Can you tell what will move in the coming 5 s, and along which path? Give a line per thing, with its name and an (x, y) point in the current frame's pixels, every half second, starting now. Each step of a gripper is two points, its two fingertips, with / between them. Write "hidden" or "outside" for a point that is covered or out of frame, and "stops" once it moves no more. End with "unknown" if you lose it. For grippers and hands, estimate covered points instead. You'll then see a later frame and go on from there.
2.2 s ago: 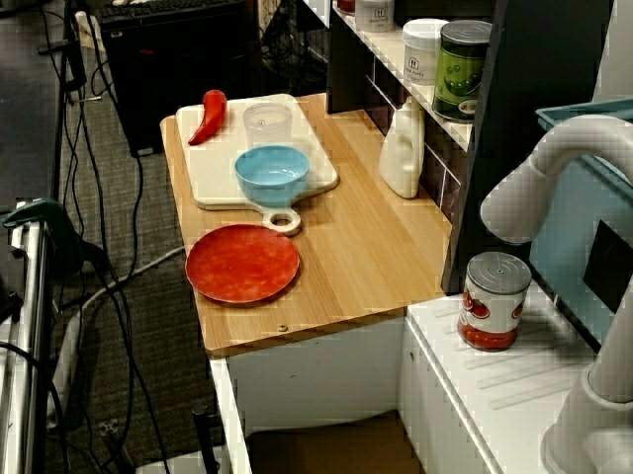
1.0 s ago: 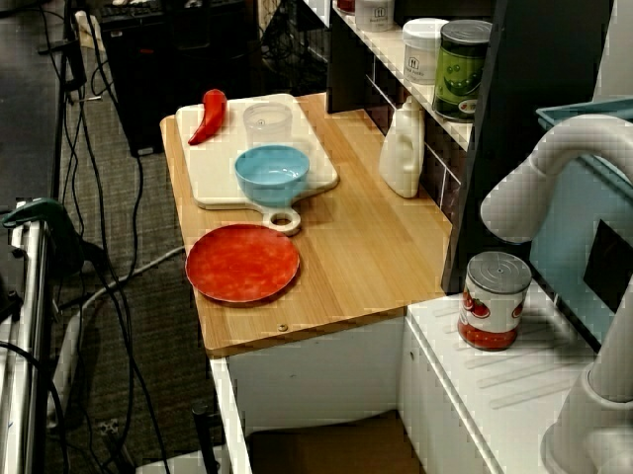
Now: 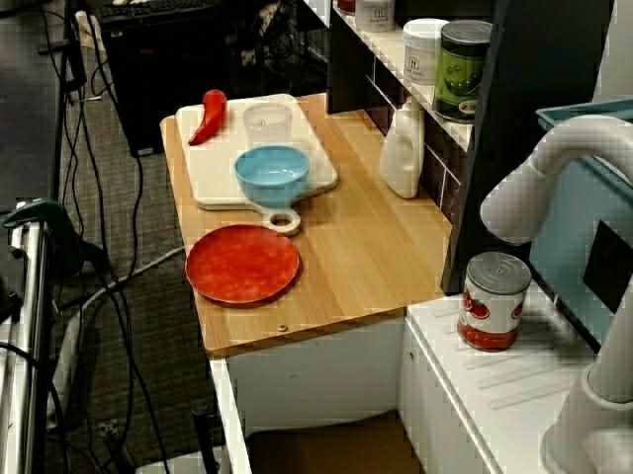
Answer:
black robot gripper: (249, 89)/(249, 63) (254, 117)/(253, 89) (256, 121)/(256, 93) (241, 139)/(242, 109) (236, 152)/(237, 121) (252, 168)/(251, 136) (272, 191)/(270, 156) (281, 204)/(279, 168) (283, 202)/(281, 166) (283, 199)/(281, 164) (281, 200)/(280, 175)

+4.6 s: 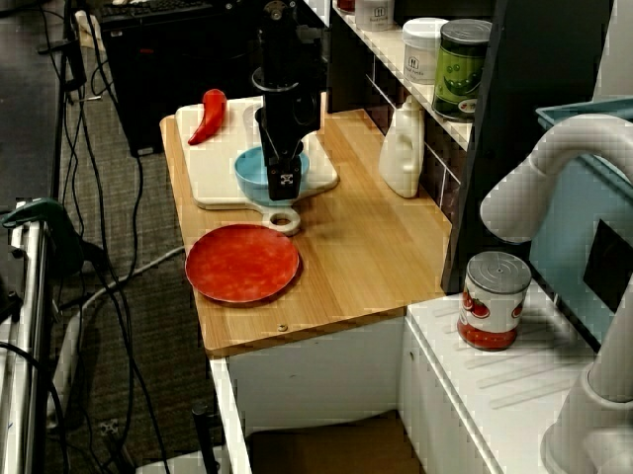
light blue bowl: (272, 175) (272, 176) (268, 172) (258, 158) (248, 145) (230, 153) (205, 173) (187, 198) (194, 239) (200, 276) (225, 322)
black robot gripper: (284, 199)/(282, 164) (281, 201)/(279, 178) (274, 197)/(273, 181) (262, 185)/(262, 169) (250, 172)/(251, 158) (226, 181)/(228, 167) (193, 205)/(199, 191) (167, 234)/(176, 219) (169, 283)/(180, 266) (170, 327)/(183, 307) (192, 378)/(205, 357)

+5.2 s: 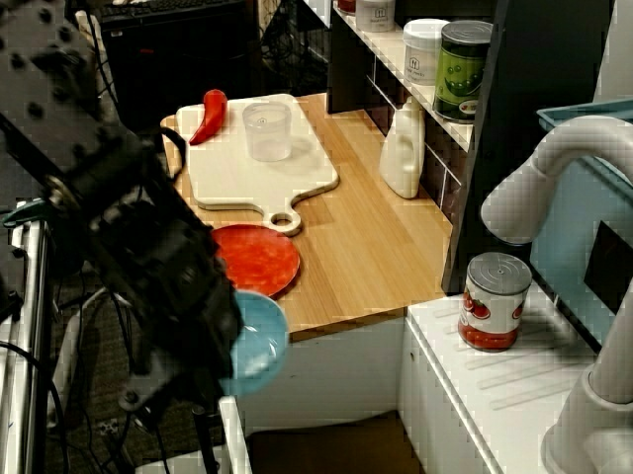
light blue bowl: (236, 342) (309, 355) (352, 358) (354, 372) (350, 391) (337, 405) (330, 418) (338, 424) (343, 428) (358, 463) (370, 472)
black robot gripper: (203, 399)/(216, 378) (284, 413)/(293, 392) (332, 413)/(338, 393) (336, 426)/(342, 406) (331, 444)/(337, 425) (319, 458)/(325, 438) (311, 470)/(318, 450) (320, 472)/(327, 455) (325, 472)/(332, 458) (322, 472)/(342, 449) (317, 472)/(344, 427)

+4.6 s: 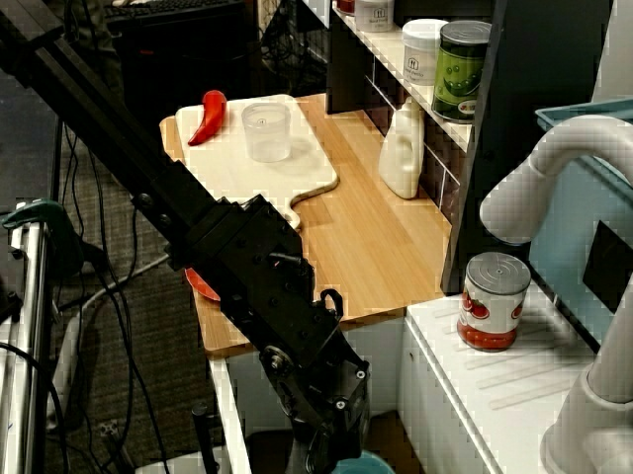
light blue bowl: (362, 472) (372, 472) (378, 472) stops
black robot gripper: (320, 472)/(345, 446) (316, 471)/(343, 422) (308, 449)/(336, 386) (295, 397)/(321, 333) (275, 354)/(297, 294) (252, 312)/(270, 258) (243, 270)/(257, 222) (237, 228)/(248, 185) (231, 186)/(238, 149) (240, 156)/(245, 123) (250, 126)/(251, 96)

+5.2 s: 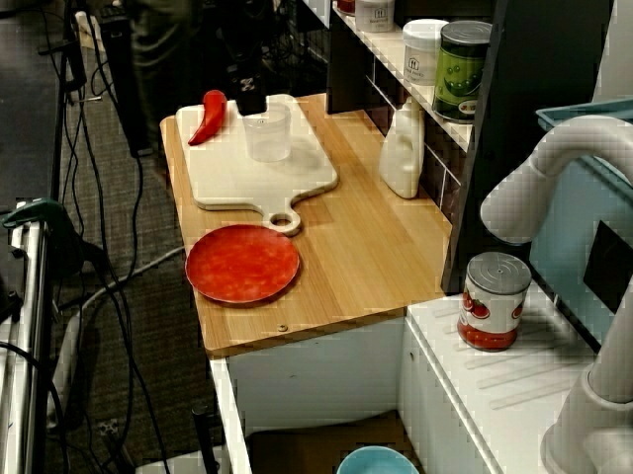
black robot gripper: (253, 114)/(253, 86) (269, 107)/(267, 80) (275, 109)/(271, 82) (272, 118)/(268, 91) (268, 126)/(264, 98) (268, 131)/(264, 102) (271, 134)/(267, 105) (276, 139)/(271, 111) (279, 150)/(274, 120) (279, 159)/(275, 131) (275, 161)/(272, 138)

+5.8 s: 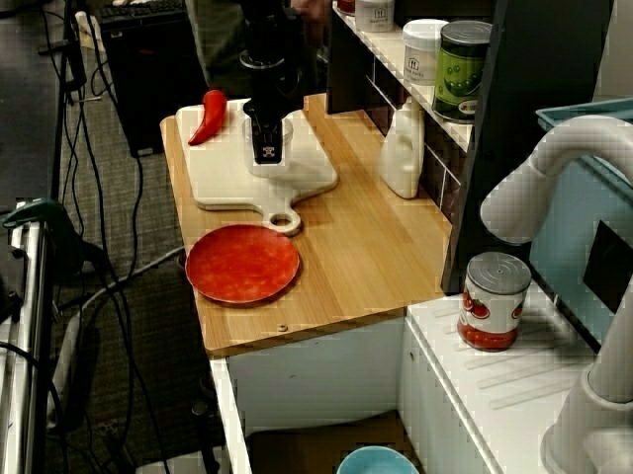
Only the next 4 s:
clear plastic cup: (268, 145) (271, 157) (273, 173) (301, 190) (326, 217) (338, 234) (336, 233) (333, 230) (331, 228)
black robot gripper: (268, 163)/(269, 150) (268, 175)/(270, 161) (269, 192)/(272, 178) (297, 211)/(299, 196) (322, 239)/(325, 223) (336, 255)/(337, 239) (324, 243)/(326, 221) (307, 228)/(312, 196) (297, 218)/(303, 181)

